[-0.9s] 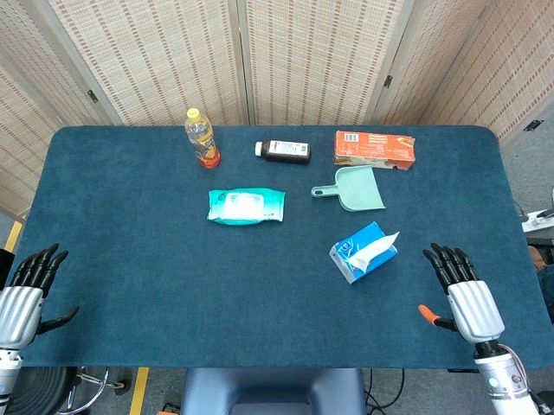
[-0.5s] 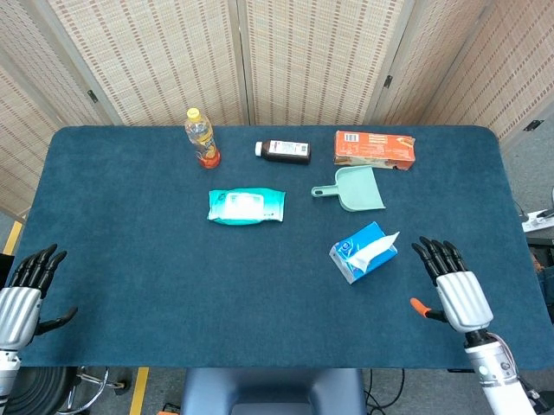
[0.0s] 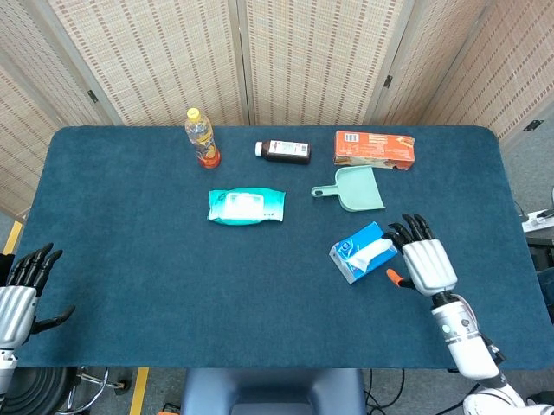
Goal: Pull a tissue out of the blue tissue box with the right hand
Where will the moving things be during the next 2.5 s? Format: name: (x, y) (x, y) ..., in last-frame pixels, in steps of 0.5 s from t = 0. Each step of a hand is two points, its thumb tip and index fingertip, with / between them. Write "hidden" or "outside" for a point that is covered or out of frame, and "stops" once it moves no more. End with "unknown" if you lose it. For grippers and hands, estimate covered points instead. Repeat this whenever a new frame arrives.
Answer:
white tissue: (371, 252) (370, 253) (370, 253) (372, 264) (374, 301) (380, 324)
right robot hand: (388, 271)/(383, 237) (381, 263)/(380, 247) (380, 259)/(380, 250) (388, 276)/(389, 266) (395, 311)/(396, 301) (402, 321)/(402, 300)

